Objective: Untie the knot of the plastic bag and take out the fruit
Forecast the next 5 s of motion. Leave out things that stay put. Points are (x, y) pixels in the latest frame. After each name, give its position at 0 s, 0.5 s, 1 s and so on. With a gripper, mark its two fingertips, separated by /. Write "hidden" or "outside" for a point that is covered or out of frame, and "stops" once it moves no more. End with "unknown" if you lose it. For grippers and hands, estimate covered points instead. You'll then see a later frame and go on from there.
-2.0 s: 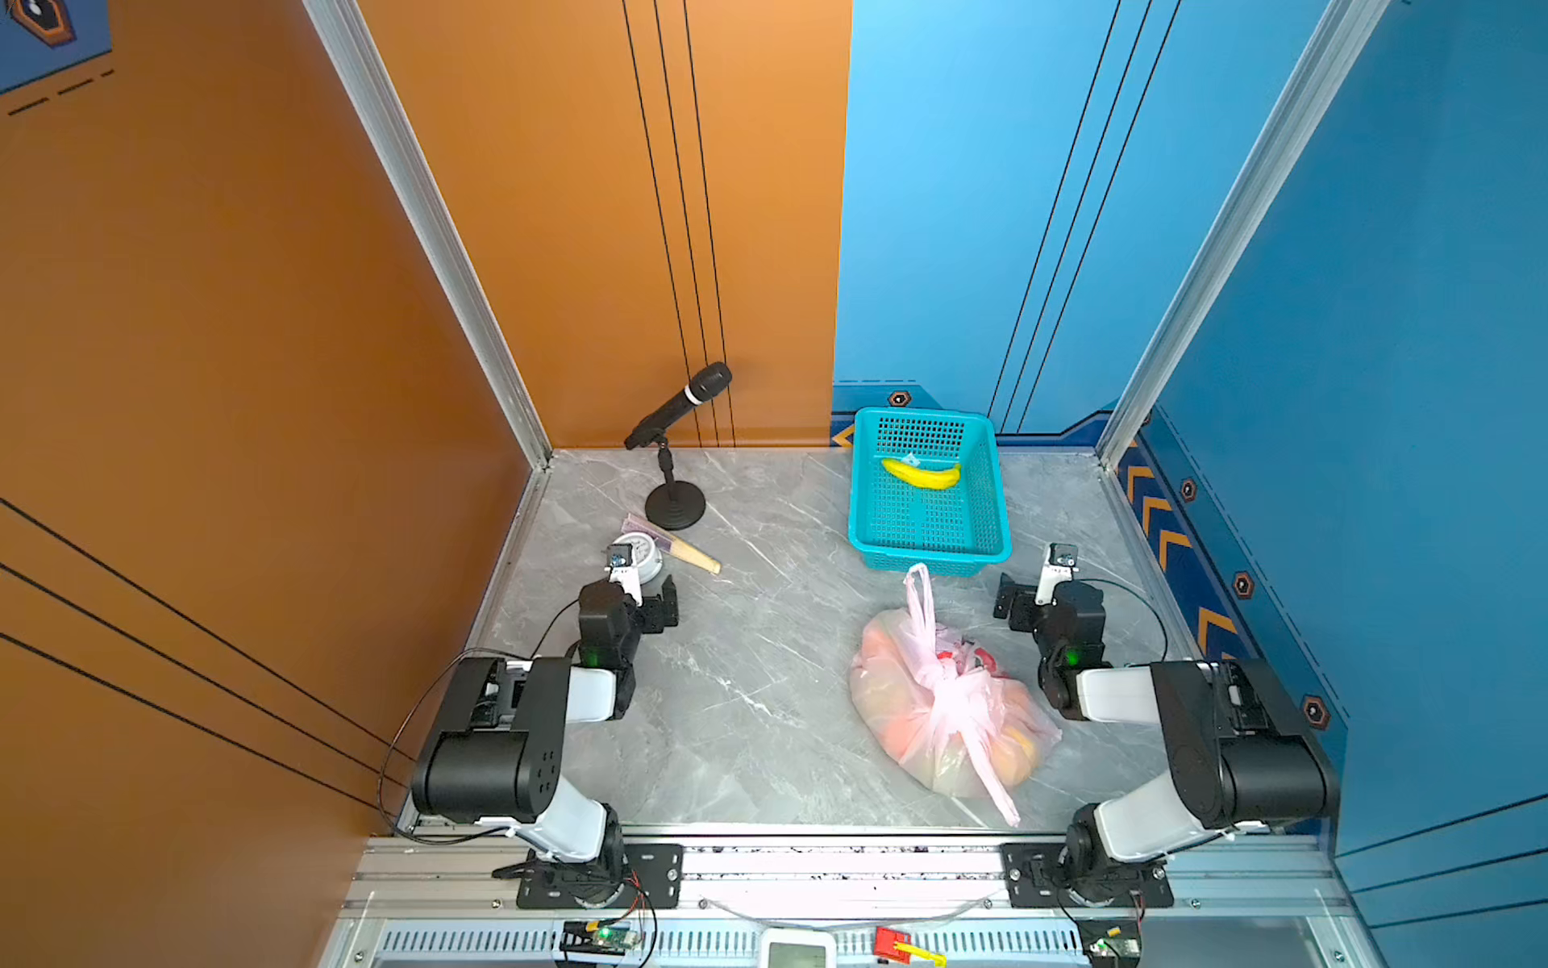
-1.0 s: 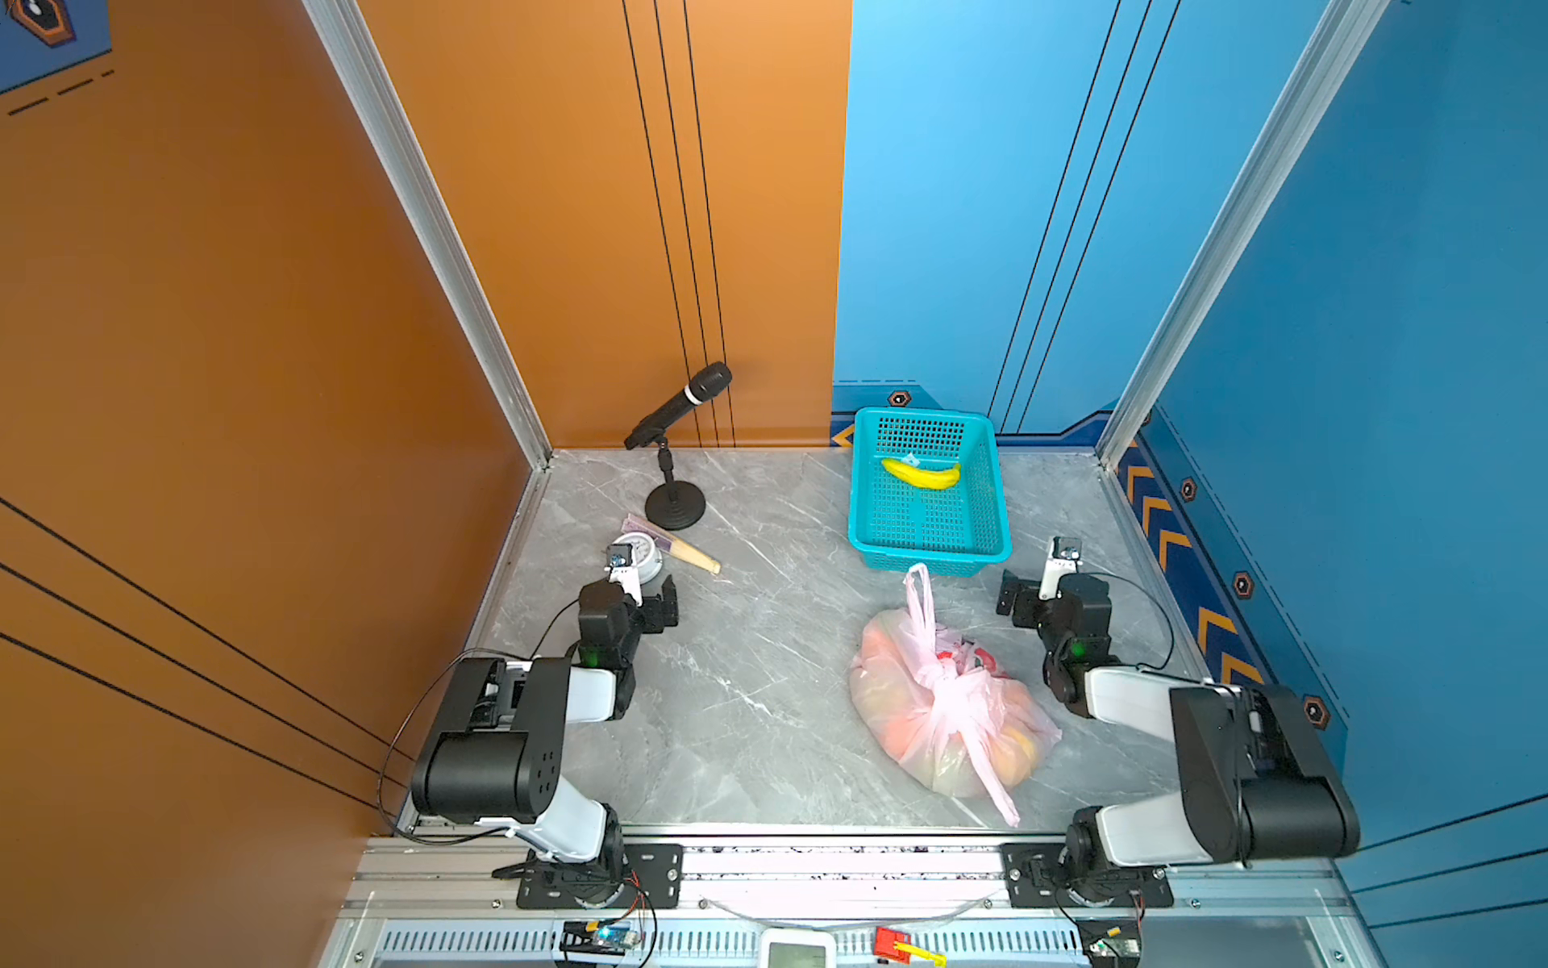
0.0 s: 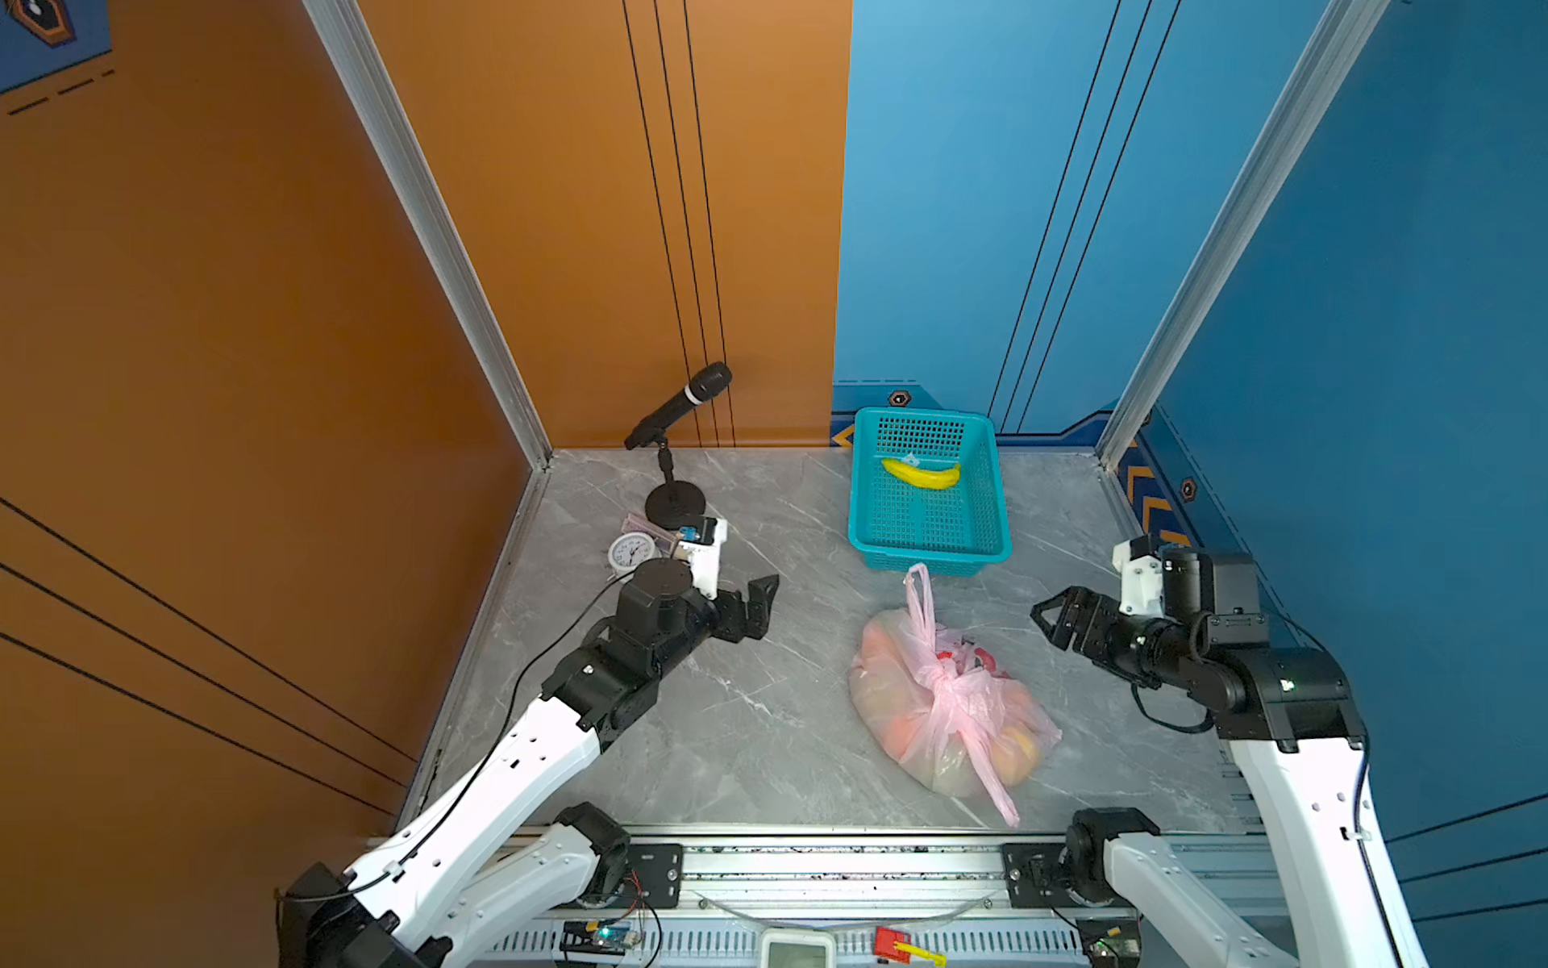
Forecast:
robot's left gripper: (717, 566)/(777, 581) (843, 617)/(901, 651) (898, 652)/(944, 679) (915, 667)/(950, 688) (932, 679)/(935, 680) (916, 678)/(917, 678) (886, 668)/(887, 668) (877, 642)/(927, 665) (888, 655)/(917, 668) (879, 652)/(890, 657) (859, 637)/(866, 639)
robot's right gripper: (1034, 612)/(1082, 636) (992, 684)/(1029, 705) (968, 684)/(995, 700) (972, 691)/(974, 692) (971, 692)/(973, 693) (979, 689)/(981, 690) (990, 690)/(991, 690) (989, 690)/(990, 691) (987, 691)/(989, 692) (1000, 693)/(1001, 693) (1033, 707)/(1040, 712)

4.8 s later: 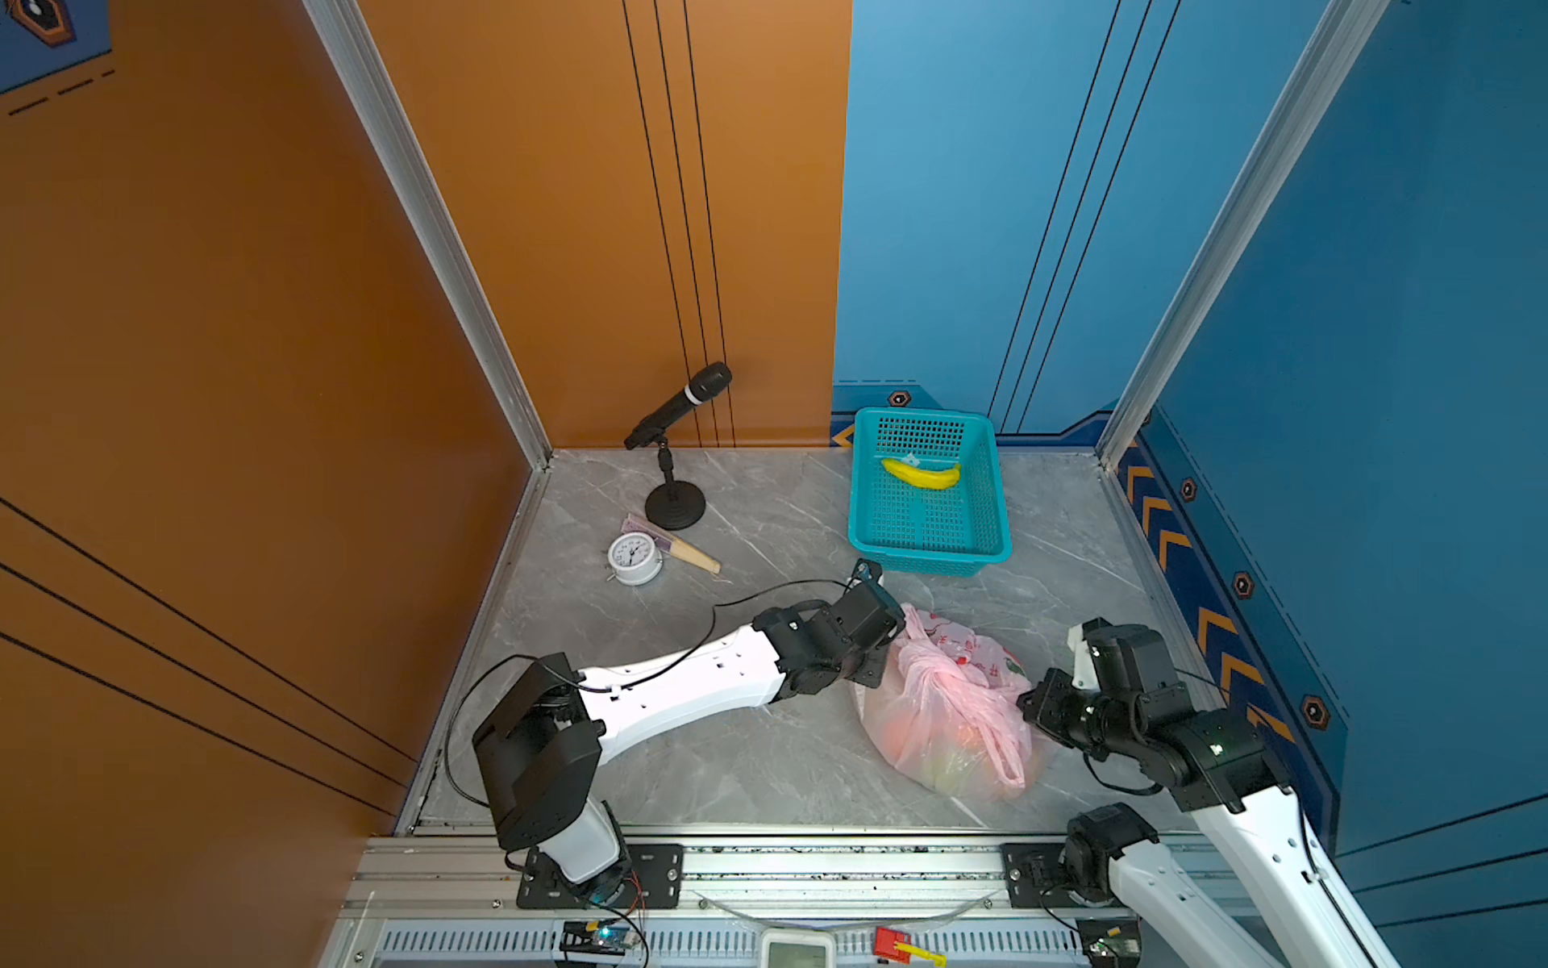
pink plastic bag: (946, 702) (965, 709) (965, 716) (964, 722) (962, 723) (955, 713) (943, 696) (929, 681) (915, 666) stops
robot's left gripper: (862, 643)/(869, 646) (862, 637)/(869, 640) (904, 636)/(938, 648) (914, 673)/(934, 680) (923, 679)/(929, 680) (905, 660)/(906, 660) (856, 607)/(857, 607) (809, 569)/(810, 568) (799, 591)/(825, 586) (811, 651)/(864, 632) (850, 654)/(913, 634)
robot's right gripper: (1020, 702)/(1021, 703) (1034, 672)/(1058, 684) (972, 691)/(1005, 690) (970, 719)/(993, 718) (964, 726)/(981, 725) (975, 709)/(976, 709) (1004, 688)/(1005, 688) (1034, 656)/(1035, 656) (1019, 676)/(1036, 685) (998, 604)/(1036, 610) (941, 595)/(983, 597)

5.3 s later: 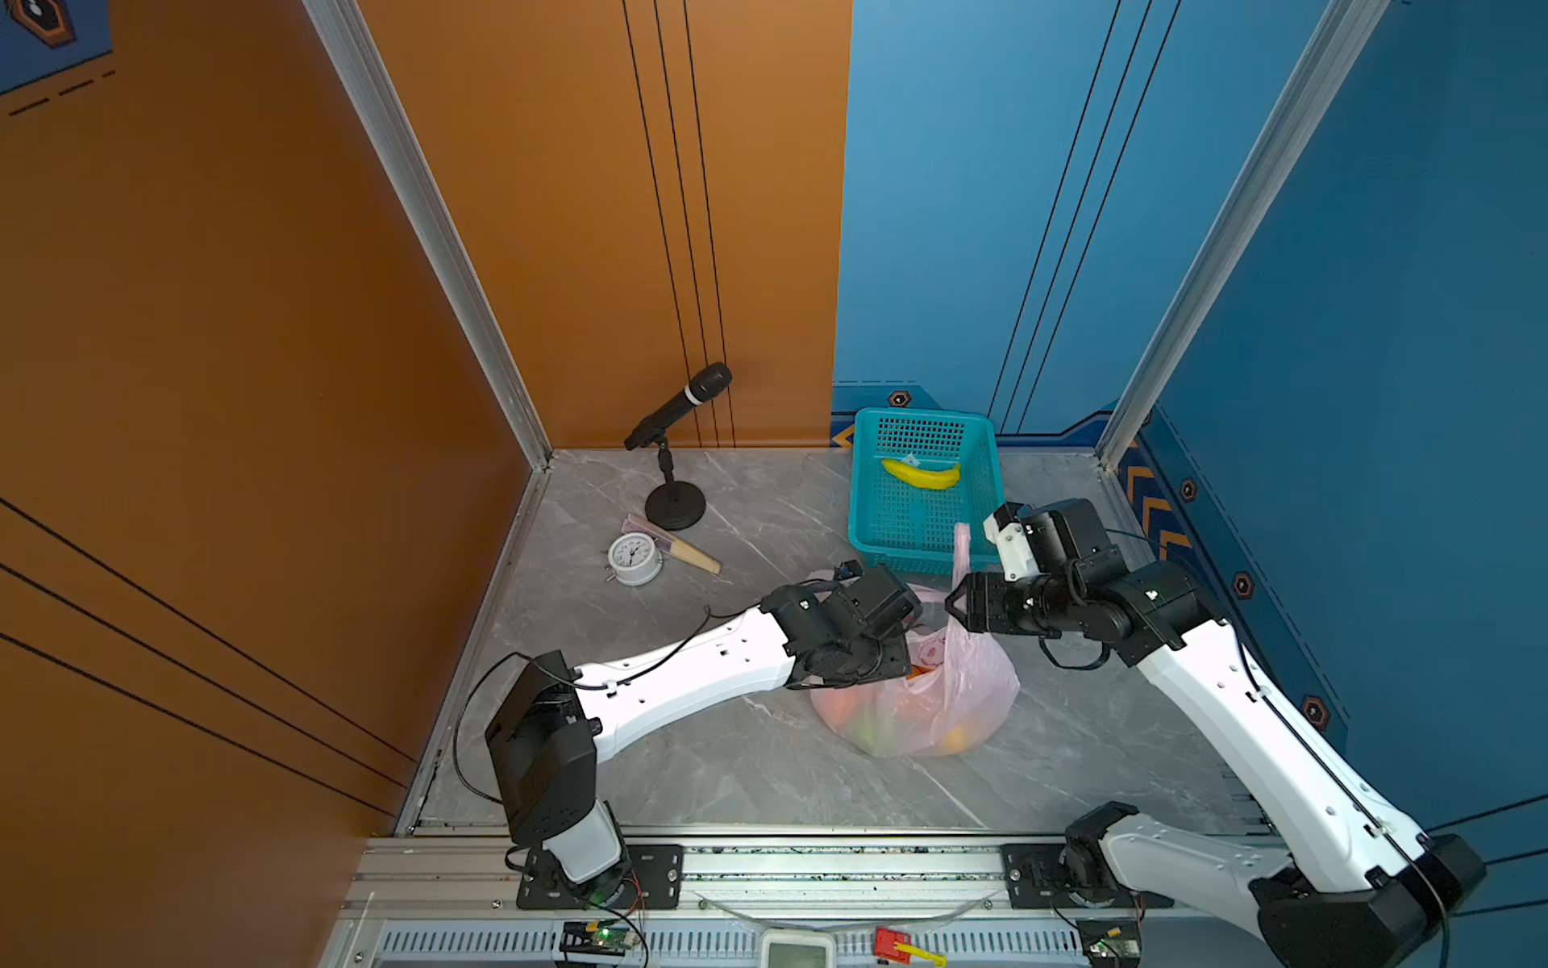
pink plastic bag: (912, 668) (918, 654) (919, 646) (910, 645) (910, 644) (911, 645) (912, 646) (910, 645) (900, 643) (889, 650) (883, 653)
large orange: hidden (847, 680) hidden hidden hidden hidden hidden hidden (859, 632) hidden hidden
robot's left gripper: (867, 666)/(905, 658) (889, 633)/(890, 633) (880, 564)/(881, 563) (859, 562)/(863, 561) (815, 574)/(842, 566) (823, 605)/(869, 593) (836, 607)/(892, 593) (841, 608)/(883, 599) (780, 624)/(783, 623) (723, 643)/(751, 634) (718, 588)/(775, 583)
robot's right gripper: (948, 604)/(986, 607) (983, 626)/(985, 627) (984, 669)/(985, 669) (966, 726)/(991, 735) (1016, 617)/(1068, 629) (997, 540)/(1039, 563) (933, 571)/(977, 589) (907, 608)/(946, 607) (990, 592)/(994, 593) (996, 586)/(1009, 590) (997, 562)/(1040, 578)

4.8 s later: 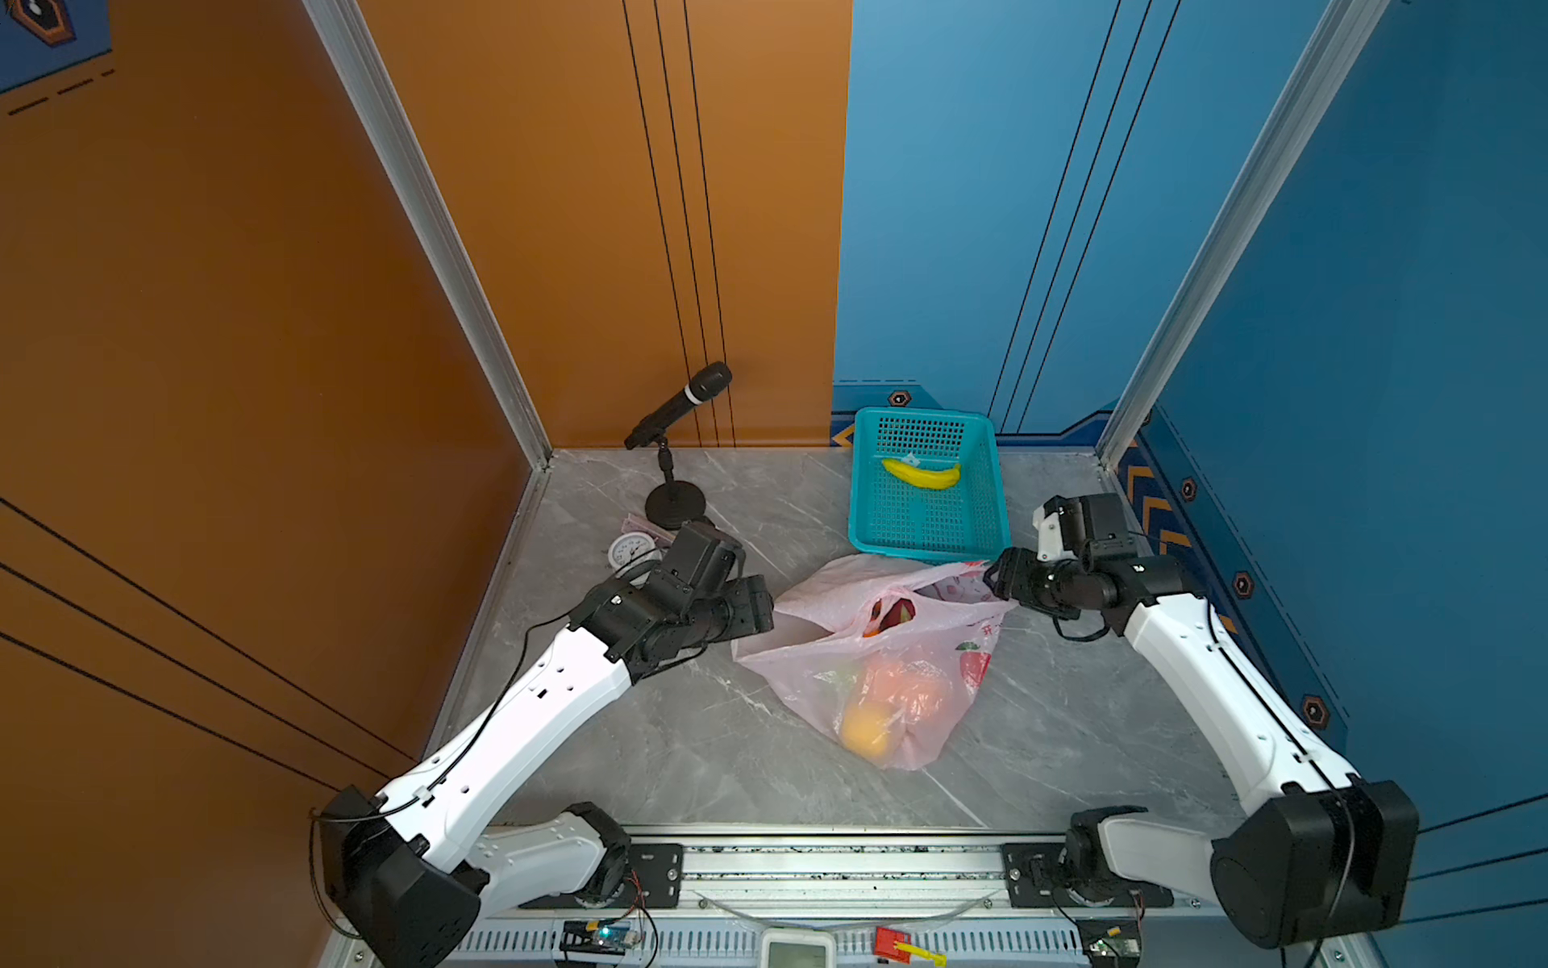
robot's left gripper: (719, 616)/(772, 604) (758, 561)/(809, 581) (855, 565)/(893, 618) (882, 573)/(907, 606) (893, 568)/(899, 574) (877, 500)/(878, 501) (874, 492)/(882, 496) (870, 471)/(896, 482) (863, 523)/(895, 530) (828, 664)/(854, 670) (850, 650)/(882, 655)
robot's right gripper: (986, 577)/(1021, 590) (991, 574)/(1034, 586) (942, 628)/(986, 639) (923, 614)/(962, 644) (943, 643)/(952, 649) (946, 703)/(947, 703) (946, 748)/(954, 749) (947, 666)/(980, 676) (917, 626)/(950, 636) (887, 745)/(916, 741) (892, 733)/(927, 726)

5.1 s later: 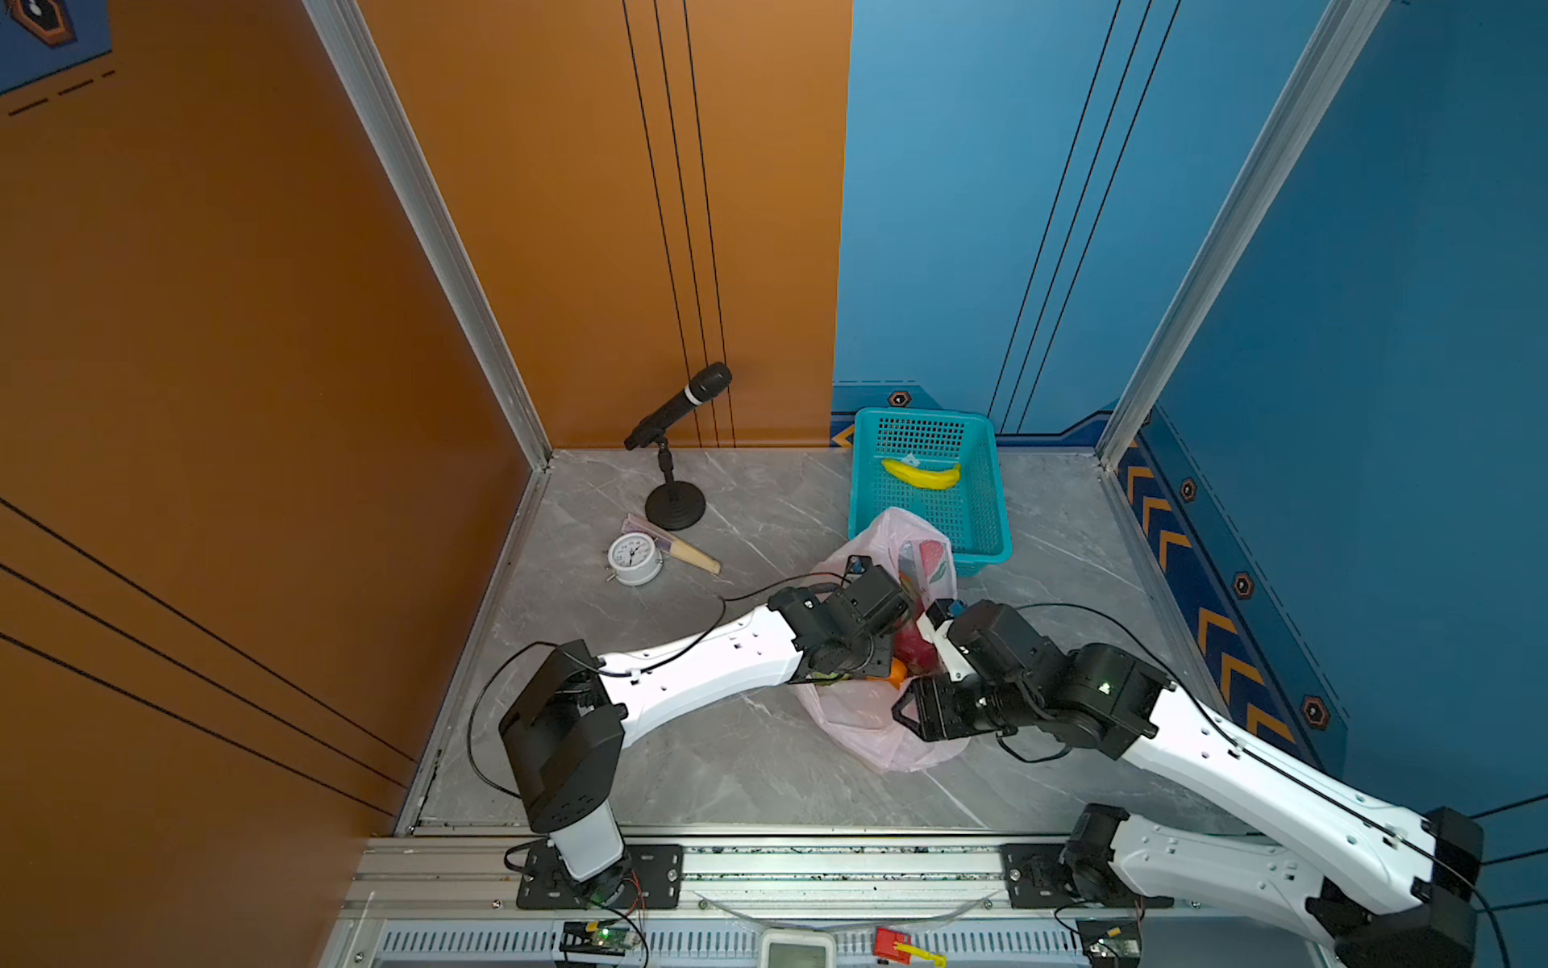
large orange: hidden (863, 641) (863, 641) (865, 641) (881, 633) (904, 616) (938, 603) (936, 600) (955, 528) (953, 503) (949, 487)
robot's left gripper: (850, 647)/(884, 650) (836, 618)/(882, 619) (841, 625)/(883, 626) (852, 629)/(881, 631) (862, 612)/(893, 616) (888, 587)/(916, 601) (928, 580)/(949, 607) (928, 574)/(952, 607) (899, 551)/(949, 609) (889, 543)/(941, 601) (874, 502)/(929, 551)
robot's right gripper: (895, 713)/(932, 708) (926, 659)/(971, 667) (933, 648)/(979, 660) (935, 639)/(982, 654) (951, 612)/(995, 638) (952, 575)/(984, 611) (933, 573)/(958, 608) (930, 583)/(946, 605) (950, 512)/(967, 534) (957, 465)/(981, 484) (936, 473)/(961, 487)

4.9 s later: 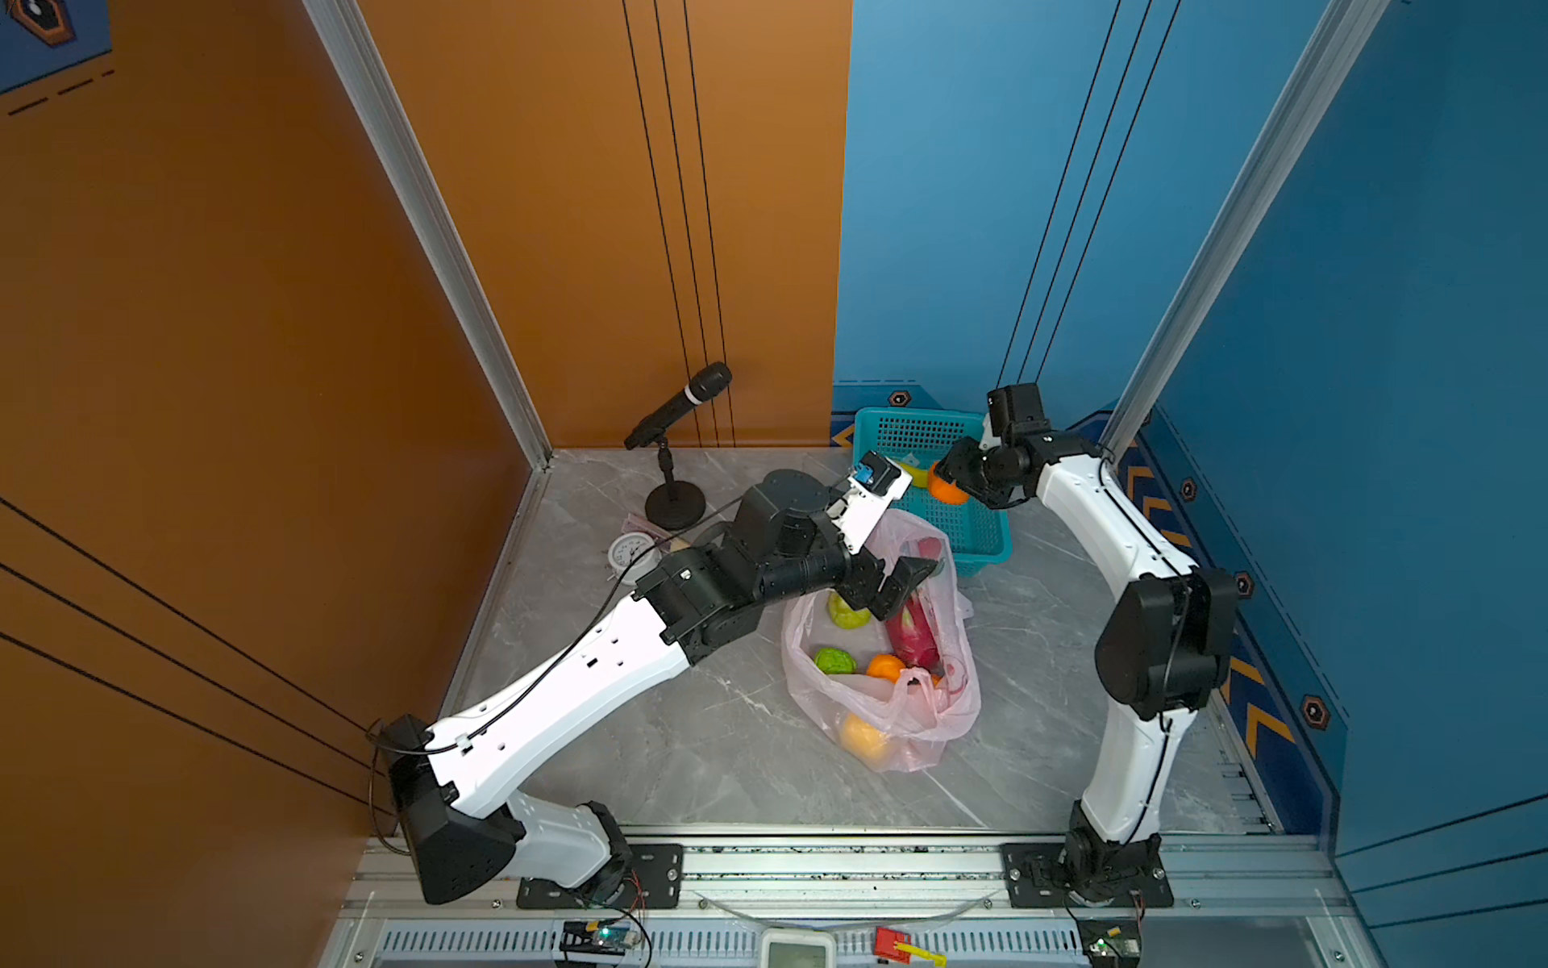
large orange: (951, 484) (940, 497) (929, 510) stops
robot's left gripper: (877, 512)/(932, 565) (852, 493)/(906, 536) (854, 503)/(907, 547) (854, 537)/(909, 573) (859, 570)/(897, 583) (864, 611)/(898, 623) (842, 626)/(875, 638) (815, 634)/(862, 648) (803, 647)/(858, 662) (812, 655)/(848, 665) (819, 639)/(855, 648)
robot's right gripper: (940, 469)/(965, 484) (924, 499)/(947, 511) (918, 490)/(953, 508) (958, 401)/(997, 425) (988, 473)/(1030, 496) (970, 576)/(1013, 598) (968, 595)/(1012, 615) (976, 603)/(1021, 623) (978, 606)/(1023, 627) (979, 606)/(1023, 629) (964, 613)/(1009, 634)

